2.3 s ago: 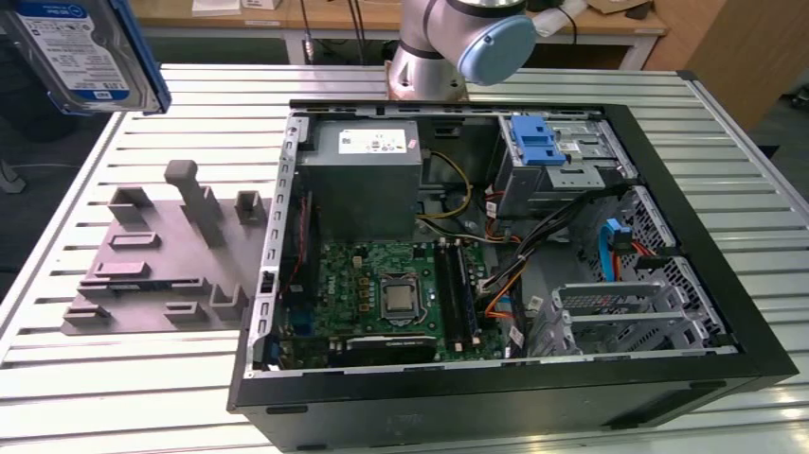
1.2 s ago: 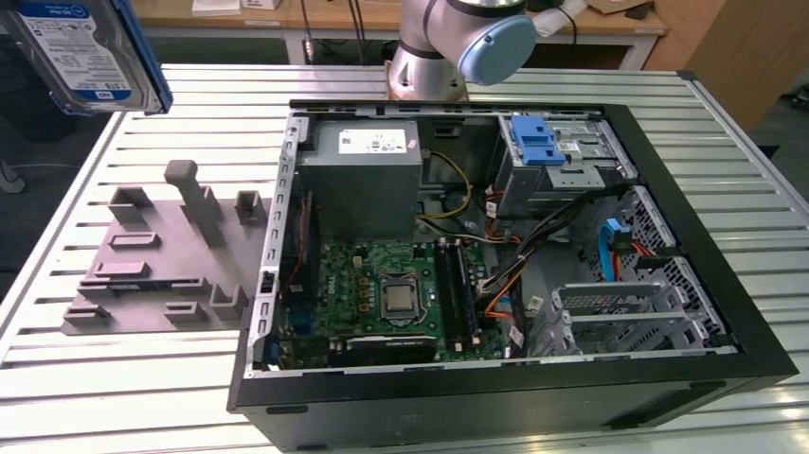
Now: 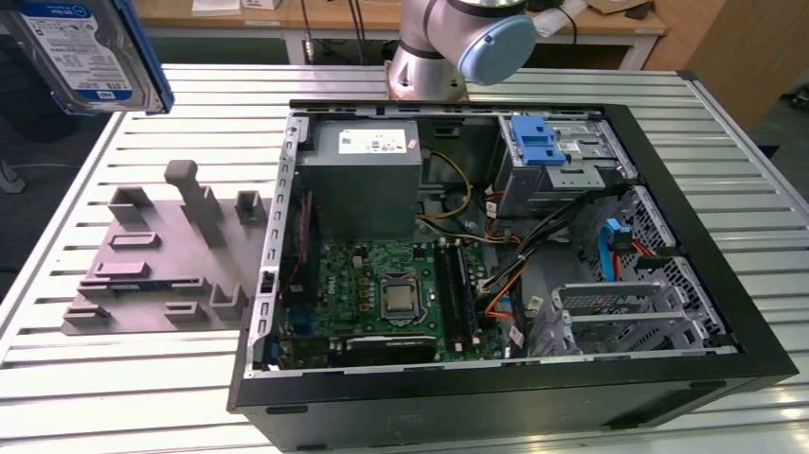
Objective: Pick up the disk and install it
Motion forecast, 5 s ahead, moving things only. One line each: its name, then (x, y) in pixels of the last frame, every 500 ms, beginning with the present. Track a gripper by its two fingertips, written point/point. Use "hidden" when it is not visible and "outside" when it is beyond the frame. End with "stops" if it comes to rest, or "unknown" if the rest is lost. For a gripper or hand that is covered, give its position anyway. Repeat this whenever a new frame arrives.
hard disk in blue caddy: (91, 52) (94, 52) (97, 52) (99, 52) (101, 52) (104, 52) (106, 52) stops
robot gripper: (13, 8)/(128, 1) (16, 8)/(131, 1) (19, 8)/(134, 1) (22, 8)/(137, 1) (25, 8)/(140, 1) (28, 8)/(142, 1) (30, 8)/(144, 1) stops

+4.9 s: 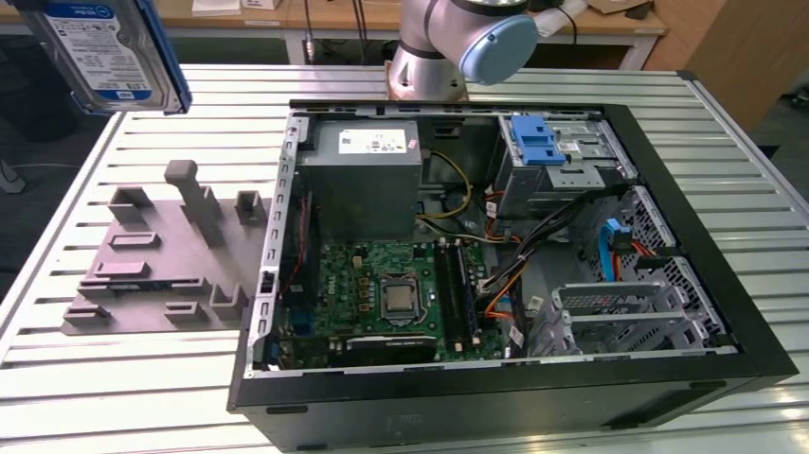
hard disk in blue caddy: (111, 52) (112, 52) (113, 52) (115, 52) (117, 52) (119, 52) (121, 52) (123, 52) (125, 52) stops
robot gripper: (37, 8)/(150, 1) (37, 8)/(151, 1) (39, 8)/(153, 1) (41, 8)/(155, 1) (43, 8)/(157, 1) (46, 8)/(159, 1) (48, 8)/(162, 1) (51, 8)/(164, 1) (53, 8)/(167, 1) stops

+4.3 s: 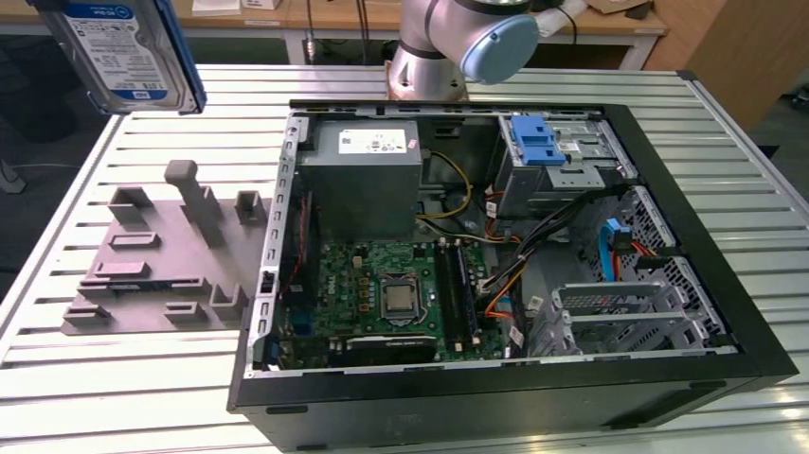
hard disk in blue caddy: (126, 52) (129, 52) (132, 52) (135, 52) (137, 52) (139, 52) (141, 53) (143, 53) (145, 54) (148, 54) (154, 54)
robot gripper: (54, 8)/(168, 1) (58, 8)/(171, 1) (61, 8)/(174, 1) (64, 8)/(177, 1) (68, 8)/(180, 1) (70, 8)/(183, 2) (72, 9)/(185, 2) (75, 10)/(187, 3) (77, 11)/(190, 3) (82, 11)/(194, 4) (88, 11)/(199, 4)

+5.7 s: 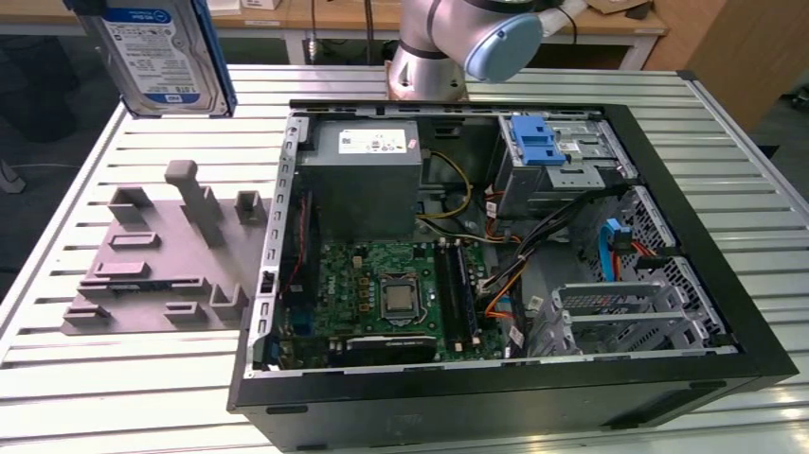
hard disk in blue caddy: (159, 54) (162, 54) (165, 54) (168, 54) (171, 54) (175, 54) (178, 54) (181, 54) (185, 54) stops
robot gripper: (95, 11)/(206, 4) (98, 11)/(209, 4) (102, 11)/(212, 4) (105, 11)/(215, 4) (109, 11)/(219, 4) (113, 11)/(223, 4) (118, 11)/(226, 4) (121, 11)/(229, 4) (124, 11)/(233, 4) stops

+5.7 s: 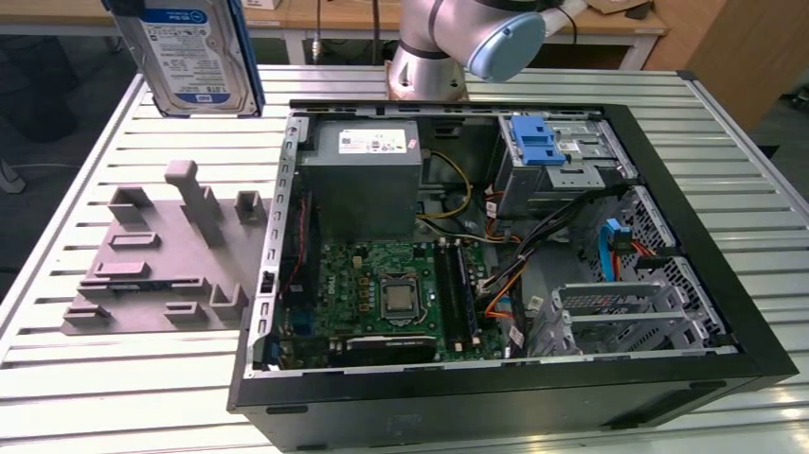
hard disk in blue caddy: (191, 54) (192, 54) (193, 54) (194, 54) (196, 54) (198, 54) (200, 54) (202, 54) stops
robot gripper: (133, 11)/(241, 4) (134, 11)/(243, 4) (135, 11)/(244, 4) (136, 11)/(245, 4) (138, 11)/(246, 4) (141, 11)/(248, 4) (143, 11)/(251, 4) (146, 11)/(253, 4) (149, 11)/(256, 4) stops

